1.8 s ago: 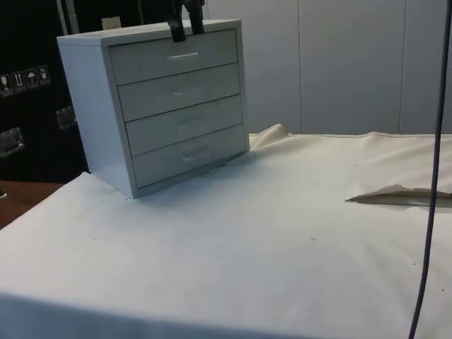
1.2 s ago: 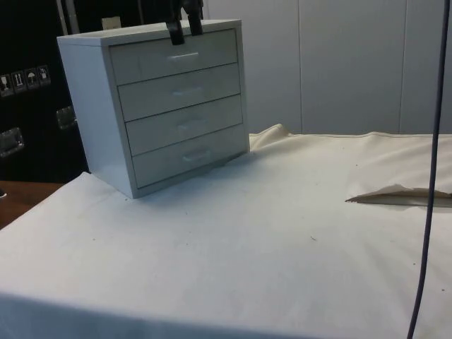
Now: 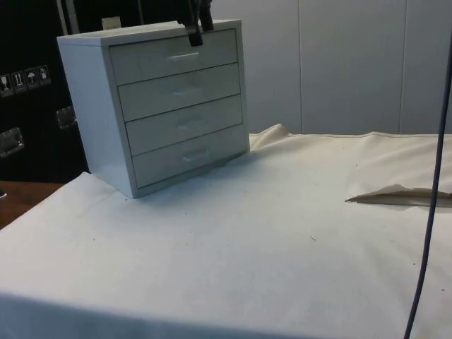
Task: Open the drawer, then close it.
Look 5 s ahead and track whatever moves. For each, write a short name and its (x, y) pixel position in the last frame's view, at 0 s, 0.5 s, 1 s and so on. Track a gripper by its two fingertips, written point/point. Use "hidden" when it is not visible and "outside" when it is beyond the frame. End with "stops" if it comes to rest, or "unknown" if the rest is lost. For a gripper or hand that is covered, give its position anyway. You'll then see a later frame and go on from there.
black two-finger gripper: (197, 45)/(208, 30) (199, 49)/(208, 32) (201, 52)/(206, 34) (199, 53)/(200, 33) (192, 56)/(188, 37) (193, 56)/(190, 37) (195, 60)/(189, 39) (196, 59)/(187, 36) (197, 58)/(185, 34) (198, 61)/(184, 33) (198, 63)/(183, 33)

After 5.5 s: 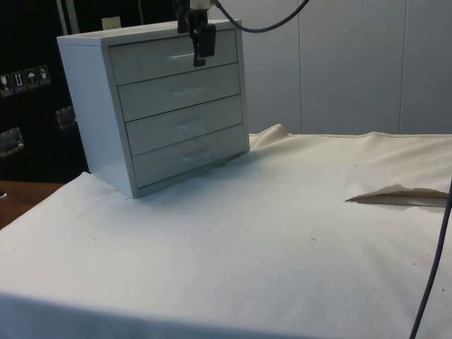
black two-finger gripper: (199, 66)/(182, 32) (198, 70)/(181, 36) (197, 75)/(181, 40) (196, 80)/(180, 43) (195, 83)/(181, 47) (193, 84)/(182, 50) (189, 75)/(182, 55) (185, 66)/(183, 60) (186, 66)/(184, 61) (191, 65)/(189, 60) (199, 67)/(197, 62)

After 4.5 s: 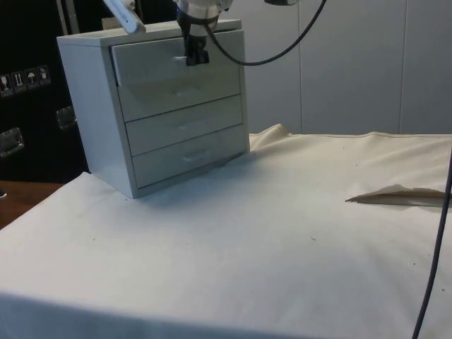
white drawer with handle: (180, 57) (184, 59) (188, 60) (192, 62) (196, 64) (200, 66) (202, 66) (205, 64) (207, 63) (207, 66) (204, 75)
black two-finger gripper: (191, 65)/(189, 60) (199, 67)/(197, 62) (207, 69)/(205, 64) (216, 71)/(214, 66) (225, 74)/(222, 69) (232, 75)/(229, 70) (235, 75)/(232, 70) (241, 73)/(238, 68) (244, 71)/(241, 67) (248, 75)/(241, 65) (254, 86)/(238, 62)

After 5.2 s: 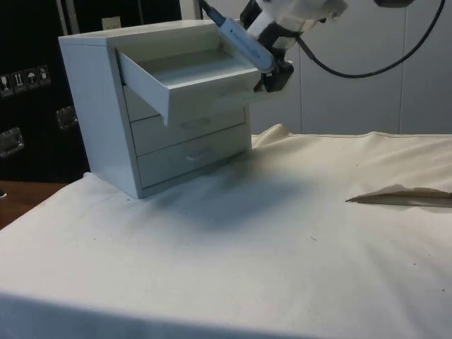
white drawer with handle: (203, 79) (203, 79) (203, 79) (203, 79) (203, 79) (203, 79) (203, 79) (203, 77) (201, 73) (199, 69) (196, 65)
black two-finger gripper: (256, 91)/(237, 61) (261, 114)/(241, 82) (259, 117)/(245, 94) (253, 108)/(248, 100) (250, 104)/(246, 99) (248, 100)/(244, 95) (242, 97)/(239, 92) (237, 92)/(233, 87) (232, 82)/(229, 77) (228, 71)/(224, 67) (222, 63)/(219, 58)

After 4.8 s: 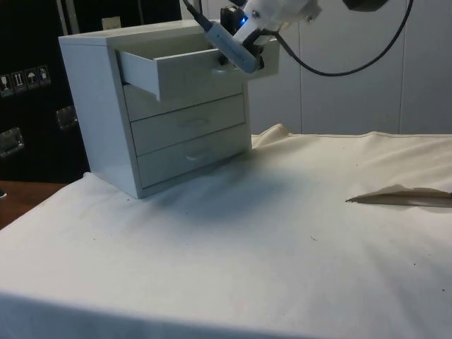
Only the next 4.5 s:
white drawer with handle: (198, 66) (195, 62) (191, 57) (188, 57) (184, 56) (181, 56) stops
black two-finger gripper: (225, 65)/(222, 61) (218, 59)/(215, 55) (211, 53)/(208, 49) (205, 51)/(202, 47) (199, 49)/(196, 44) (195, 48)/(192, 43) (194, 45)/(191, 41) (194, 35)/(191, 31) (198, 23)/(195, 18) (201, 16)/(198, 11)

